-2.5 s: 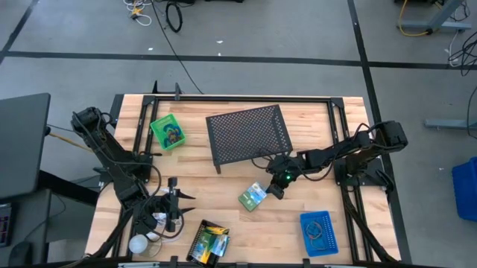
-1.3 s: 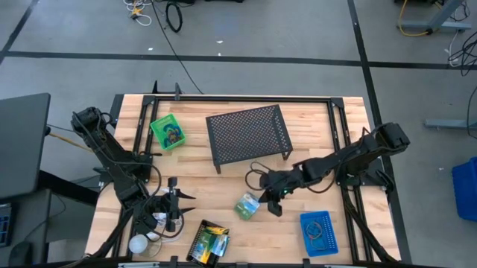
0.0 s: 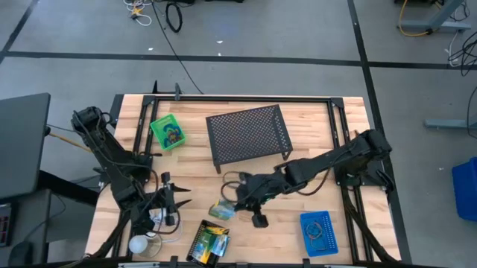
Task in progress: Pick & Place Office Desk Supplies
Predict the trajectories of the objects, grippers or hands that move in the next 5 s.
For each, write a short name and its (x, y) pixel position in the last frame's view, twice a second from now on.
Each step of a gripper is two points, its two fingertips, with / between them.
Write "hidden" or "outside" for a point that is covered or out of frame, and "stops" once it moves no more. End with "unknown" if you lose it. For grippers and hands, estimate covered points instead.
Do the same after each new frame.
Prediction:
green and blue packet: (223, 209) (213, 221) (208, 227) (206, 234) (206, 237) (201, 234) (204, 237) (210, 240) (212, 244) stops
robot's left gripper: (191, 190)/(192, 199) (185, 188)/(187, 196) (185, 186)/(186, 195) (187, 188)/(189, 197) (193, 204)/(192, 214) (193, 206)/(191, 215) (192, 207)/(191, 216) (193, 203)/(192, 212) stops
robot's right gripper: (235, 210)/(235, 210) (222, 224)/(222, 224) (218, 222)/(218, 222) (217, 227)/(217, 227) (211, 225)/(211, 225) (205, 221)/(205, 221) (207, 223)/(207, 223) (209, 225)/(209, 225) (217, 234)/(217, 234) (224, 243)/(224, 243) (227, 246)/(227, 246)

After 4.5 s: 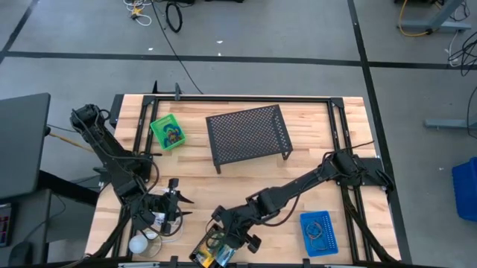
blue basket with rubber bands: (318, 233) (318, 233) (318, 233) (318, 233) (318, 233) (318, 233) (318, 233) (322, 232) (325, 230) stops
robot's right gripper: (224, 243)/(224, 243) (227, 246)/(227, 246) (224, 242)/(223, 241) (224, 240)/(223, 239) (233, 224)/(232, 221) (267, 223)/(268, 216) (292, 237)/(298, 225) (299, 253)/(307, 244) (307, 252)/(316, 243) (311, 243)/(319, 235) (311, 238)/(319, 231)

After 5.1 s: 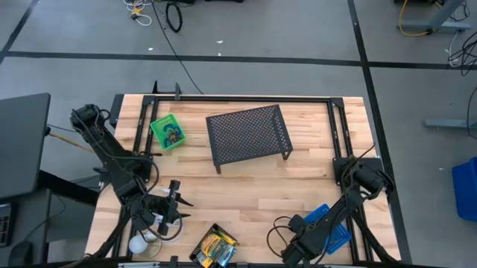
blue basket with rubber bands: (326, 229) (310, 213) (294, 191) (268, 159) (259, 135) (255, 126) (254, 121) stops
black perforated metal shelf: (249, 136) (249, 136) (249, 136) (249, 135) (248, 132) (246, 126) (246, 124) stops
robot's left gripper: (193, 206)/(190, 215) (193, 205)/(191, 214) (194, 203)/(192, 212) (194, 199)/(193, 209) stops
robot's right gripper: (312, 237)/(317, 231) (302, 221)/(302, 221) (287, 202)/(287, 202) (262, 169)/(262, 169) (262, 153)/(262, 153) (263, 139)/(263, 139) (256, 135)/(256, 135) (256, 128)/(256, 128) (257, 130)/(257, 129) (255, 133)/(253, 128) (254, 135)/(251, 127)

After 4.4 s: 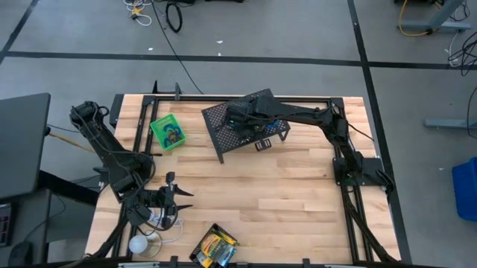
blue basket with rubber bands: (255, 118) (255, 118) (255, 118) (255, 118) (255, 118) (255, 118) (255, 118) (255, 118) (253, 118) (248, 120) (238, 120)
robot's left gripper: (193, 196)/(193, 205) (193, 196)/(193, 205) (193, 196)/(193, 205) (193, 195)/(193, 205) (194, 188)/(195, 198) (206, 187)/(206, 197) (213, 151)/(215, 160) (215, 140)/(217, 148) (218, 133)/(220, 140) stops
robot's right gripper: (255, 134)/(253, 130) (255, 134)/(252, 126) (248, 133)/(246, 125) (251, 126)/(251, 126) (248, 127)/(248, 127) (258, 130)/(258, 130) (279, 111)/(279, 111) (281, 113)/(281, 113) (272, 118)/(272, 118) (267, 127)/(267, 127) (248, 135)/(248, 135)

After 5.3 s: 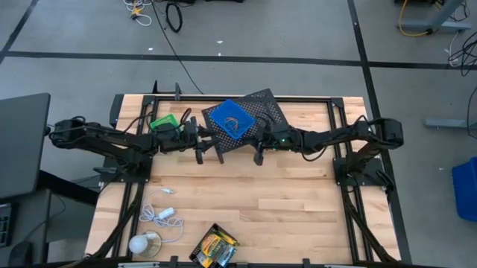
blue basket with rubber bands: (232, 119) (232, 119) (230, 120) (229, 121) (227, 121) (225, 122) (222, 123) stops
robot's left gripper: (219, 133)/(221, 140) (218, 132)/(220, 139) (218, 132)/(220, 139) (218, 132)/(220, 140) (218, 132)/(219, 140) (218, 132)/(219, 140) (218, 132)/(219, 139) (217, 130)/(218, 137) (212, 138)/(211, 146) (206, 167)/(204, 175) (195, 195)/(192, 202)
robot's right gripper: (242, 140)/(242, 140) (257, 122)/(257, 122) (254, 120)/(254, 120) (248, 126)/(248, 126) (246, 129)/(246, 129) (245, 131)/(245, 131) (237, 126)/(237, 126) (237, 119)/(237, 119) (244, 139)/(244, 139) (253, 187)/(252, 184) (245, 213)/(244, 207)

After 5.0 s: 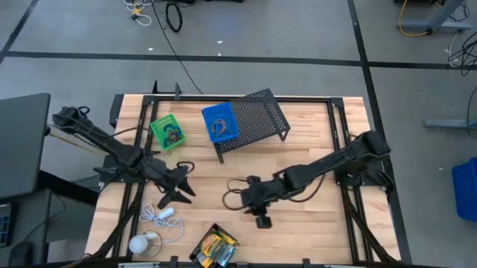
green and blue packet: (218, 248) (218, 248) (218, 248) (218, 248) (218, 248) (218, 248) (221, 250) (227, 233) (234, 212) (241, 190) (244, 187)
black mesh basket with packets: (214, 247) (214, 247) (214, 247) (214, 247) (214, 247) (214, 248) (216, 250) (223, 234) (231, 213) (239, 192) (241, 190)
robot's left gripper: (195, 195)/(192, 202) (193, 203)/(189, 211) stops
robot's right gripper: (245, 213)/(244, 207) (229, 228)/(229, 221) (226, 231)/(227, 223) (225, 233)/(226, 225) (224, 236)/(225, 227) (225, 234)/(225, 227) (224, 233)/(224, 233) (229, 224)/(229, 224) (243, 199)/(243, 199) (246, 172)/(246, 171) (246, 176)/(247, 168)

